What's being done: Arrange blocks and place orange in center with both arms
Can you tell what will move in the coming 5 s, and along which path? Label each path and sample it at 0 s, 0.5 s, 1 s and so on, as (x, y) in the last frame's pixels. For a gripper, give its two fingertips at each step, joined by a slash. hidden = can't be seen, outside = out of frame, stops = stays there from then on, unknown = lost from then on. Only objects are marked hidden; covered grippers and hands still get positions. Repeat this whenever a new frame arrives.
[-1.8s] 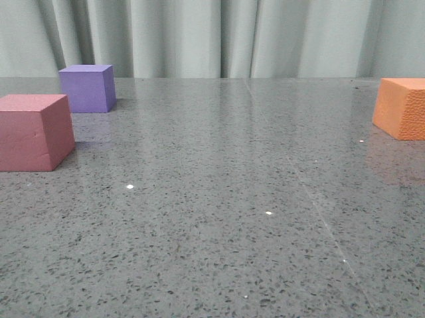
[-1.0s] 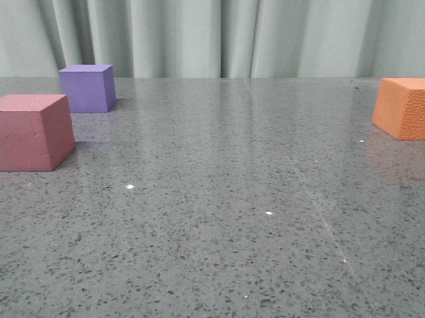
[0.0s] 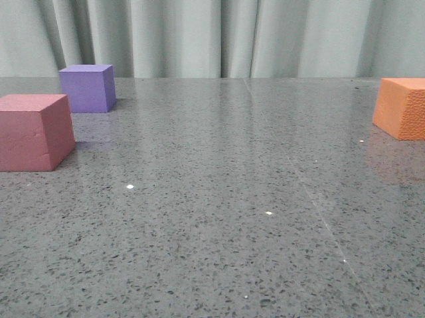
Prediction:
orange foam block: (412, 109) (412, 109) (412, 109) (412, 109) (412, 109) (397, 105) (320, 89) (243, 73) (200, 89) (194, 104) (193, 105)
right gripper: outside outside outside outside outside (364, 100)/(411, 102) (288, 87)/(340, 86) (212, 73)/(269, 70) (170, 92)/(226, 88) (160, 101)/(223, 106) (162, 72)/(229, 79)

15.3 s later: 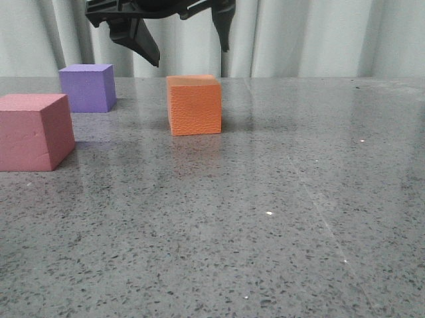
orange foam block: (193, 105) (193, 105) (191, 95) (157, 47) (102, 39) (58, 70) (63, 85) (61, 97) (62, 99) (64, 101) (66, 104)
left gripper: (158, 67)/(226, 52) (163, 101)/(229, 91) (165, 90)/(219, 86) (130, 34)/(186, 36) (71, 24)/(132, 28) (25, 57)/(88, 63) (31, 73)/(91, 79) (29, 85)/(88, 91) (29, 87)/(89, 93) (31, 92)/(93, 96) (30, 95)/(96, 98)

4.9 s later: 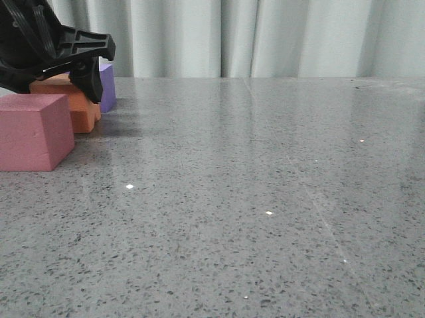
left gripper: (31, 98)/(98, 103) (29, 80)/(91, 79) outside outside outside outside outside outside outside outside outside

